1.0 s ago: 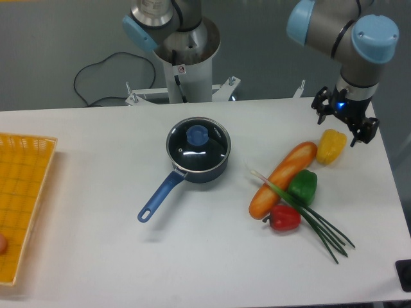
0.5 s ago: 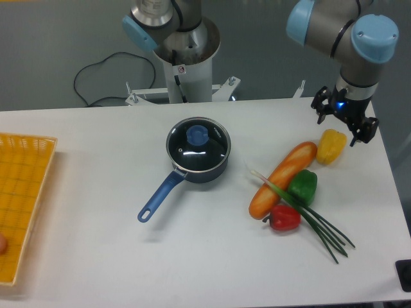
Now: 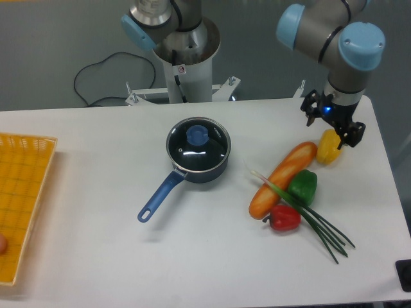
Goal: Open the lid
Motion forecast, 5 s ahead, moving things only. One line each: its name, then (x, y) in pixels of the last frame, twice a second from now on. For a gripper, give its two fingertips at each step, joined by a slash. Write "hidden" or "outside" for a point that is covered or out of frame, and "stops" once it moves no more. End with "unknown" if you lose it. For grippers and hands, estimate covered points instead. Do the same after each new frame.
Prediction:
gripper: (340, 148)/(311, 126) (318, 131)/(289, 111) (290, 128)/(263, 108) (266, 129)/(238, 111) (241, 129)/(221, 106) (227, 139)/(211, 113) (221, 143)/(206, 117) (214, 144)/(199, 117) (210, 146)/(195, 119) (206, 149)/(193, 123) (208, 148)/(193, 122)

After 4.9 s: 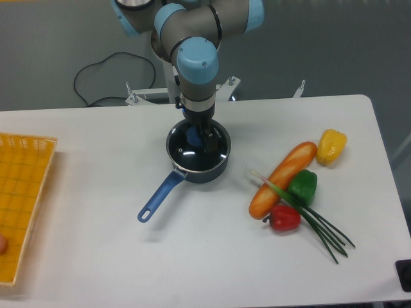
gripper: (207, 148)/(193, 122) (206, 148)/(193, 125) (205, 150)/(192, 129) (204, 151)/(191, 131) (204, 151)/(191, 130) (205, 151)/(191, 129) (205, 151)/(192, 129) (205, 151)/(192, 129) (207, 151)/(195, 128) (206, 149)/(196, 131) (208, 149)/(199, 133)

